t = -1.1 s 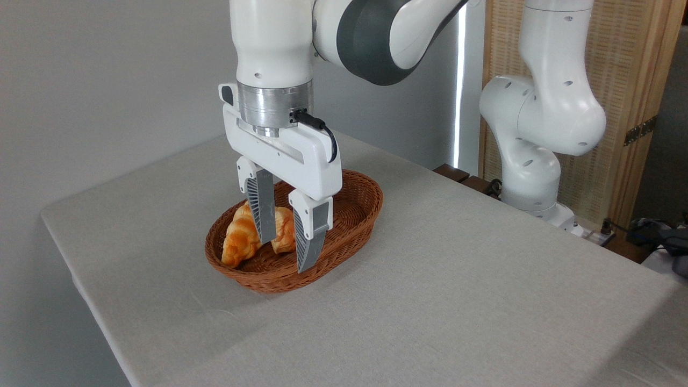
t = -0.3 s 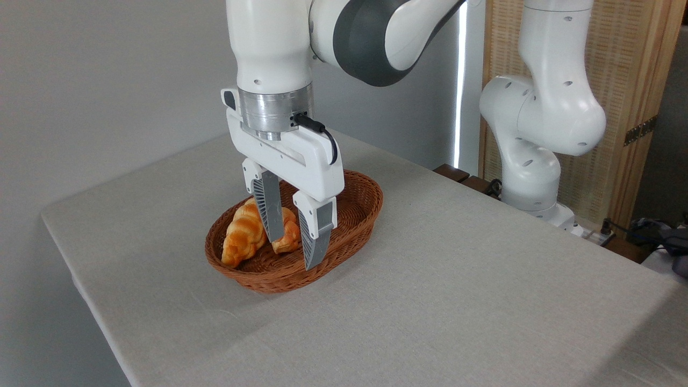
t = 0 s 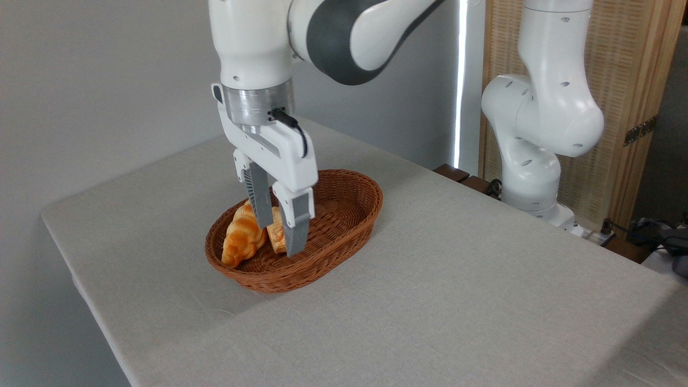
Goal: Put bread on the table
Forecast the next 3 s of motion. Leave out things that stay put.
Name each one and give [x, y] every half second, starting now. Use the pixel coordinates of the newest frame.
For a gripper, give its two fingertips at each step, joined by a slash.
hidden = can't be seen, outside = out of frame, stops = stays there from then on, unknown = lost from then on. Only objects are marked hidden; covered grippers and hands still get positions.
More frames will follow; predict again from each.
robot gripper: [264, 227]/[295, 255] [263, 206]/[279, 231] [279, 213]/[290, 239] [281, 215]/[292, 240] [283, 221]/[287, 232] [274, 217]/[282, 228] [261, 216]/[277, 230]

